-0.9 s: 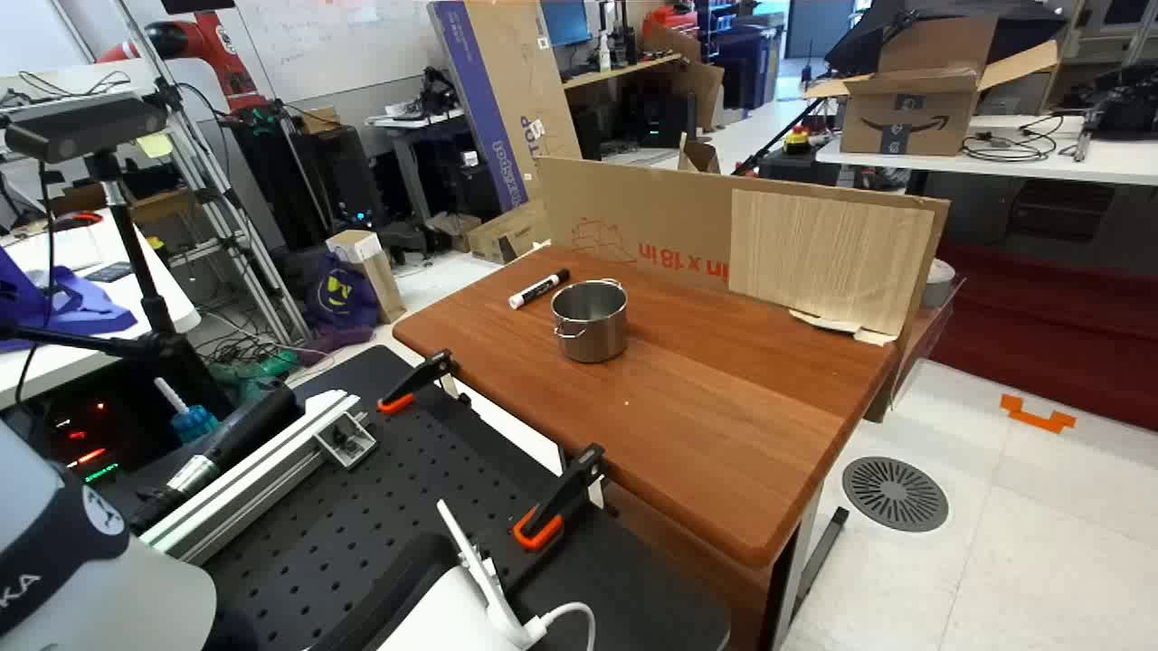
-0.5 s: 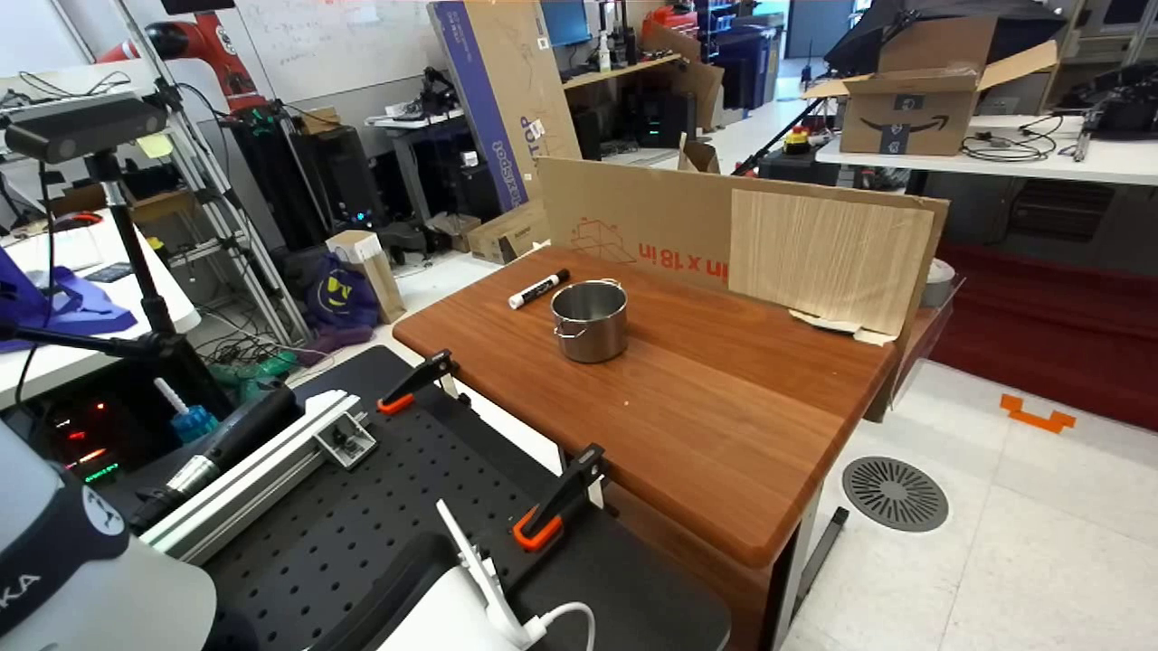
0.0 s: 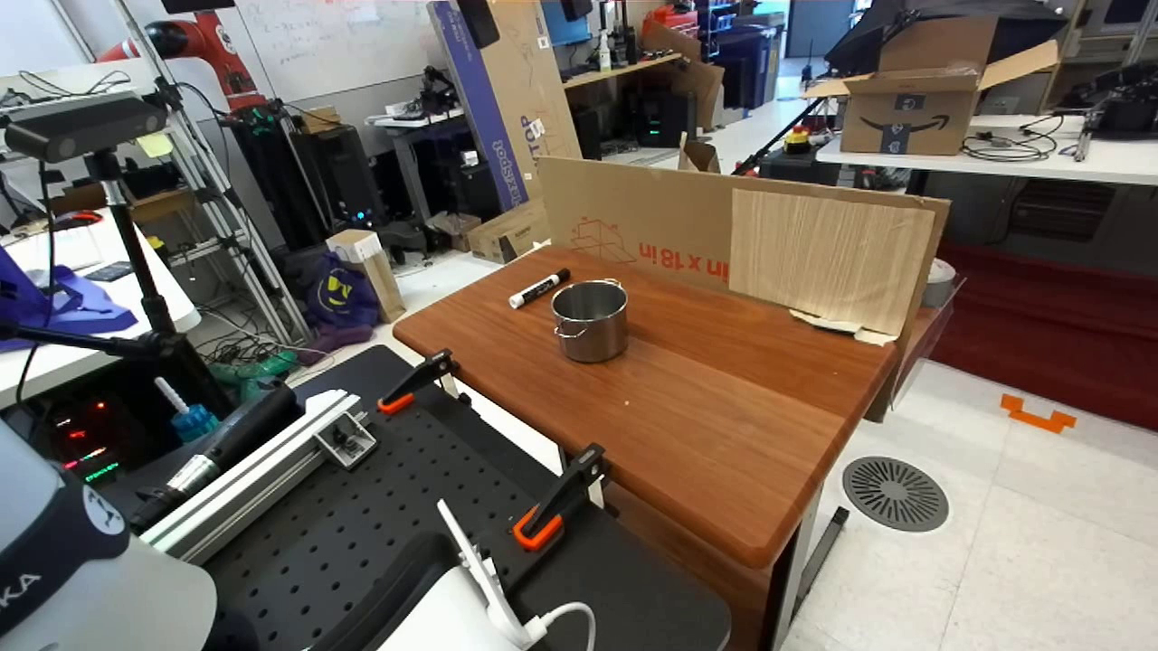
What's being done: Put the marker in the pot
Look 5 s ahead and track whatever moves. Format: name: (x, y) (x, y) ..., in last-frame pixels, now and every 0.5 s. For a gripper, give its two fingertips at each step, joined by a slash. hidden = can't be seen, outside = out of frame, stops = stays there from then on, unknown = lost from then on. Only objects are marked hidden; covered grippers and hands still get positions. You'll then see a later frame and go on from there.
black and white marker: (539, 288) (539, 288) (539, 288) (539, 288) (539, 288) (539, 288) (539, 288) (536, 288) (537, 286) (551, 248) (584, 230)
gripper: (580, 17)/(494, 45) (579, 116)/(518, 118) (578, 172)/(530, 162) (558, 213)/(518, 200) (555, 243)/(521, 230) (564, 273)/(534, 260) (562, 278)/(541, 270) (559, 278)/(553, 276) (561, 277)/(555, 275) (571, 240)/(564, 238) (606, 214)/(599, 213)

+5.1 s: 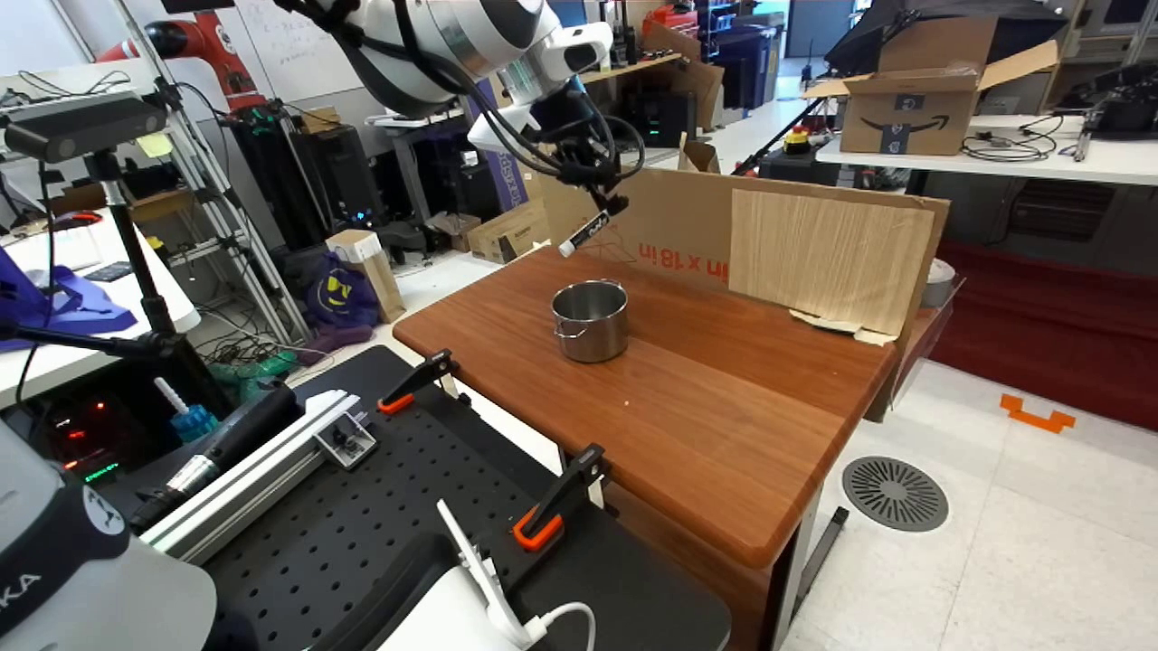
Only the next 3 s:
black and white marker: (593, 226) (597, 243) (600, 260) (603, 275) (603, 282) (605, 300) (608, 298)
gripper: (616, 210)/(608, 208) (638, 215)/(632, 213) (621, 238)/(615, 236) (625, 254)/(619, 251) (625, 264)/(620, 261) (629, 281)/(621, 276) (635, 274)/(614, 261)

